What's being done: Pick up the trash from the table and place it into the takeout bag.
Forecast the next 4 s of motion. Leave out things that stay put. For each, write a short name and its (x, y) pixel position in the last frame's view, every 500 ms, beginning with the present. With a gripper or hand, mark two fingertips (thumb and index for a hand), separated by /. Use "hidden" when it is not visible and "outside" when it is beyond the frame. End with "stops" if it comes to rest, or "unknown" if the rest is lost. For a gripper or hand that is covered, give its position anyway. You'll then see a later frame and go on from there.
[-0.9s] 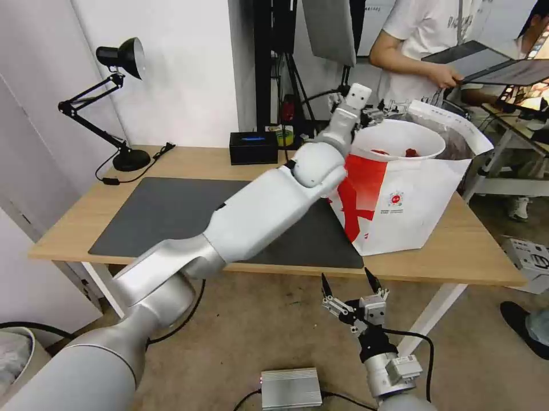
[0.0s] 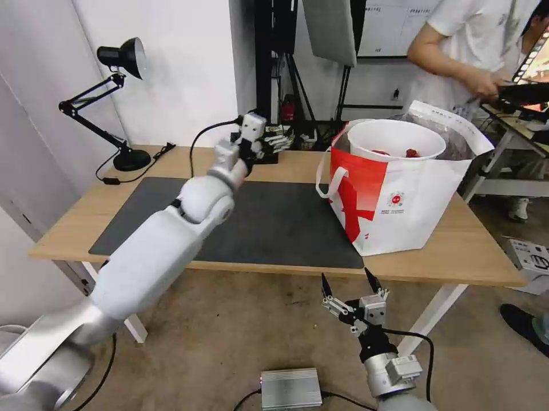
black laptop: (528, 93) (527, 86) (526, 79) (520, 74) (512, 72) (507, 69) stops
human hand on the left: (508, 83)/(498, 92) (503, 76)/(495, 87) (499, 70)/(491, 81) (485, 67)/(479, 78) (466, 70)/(462, 81) (459, 68)/(455, 79) (456, 65)/(451, 76) stops
human hand on the right: outside outside outside (509, 89)/(498, 96) (498, 90)/(486, 96) (495, 89)/(481, 95) stops
robot's left gripper: (258, 109)/(294, 125) (212, 137)/(248, 152) (184, 175)/(222, 187) (170, 200)/(208, 209) (170, 220)/(208, 229) (167, 234)/(205, 240) stops

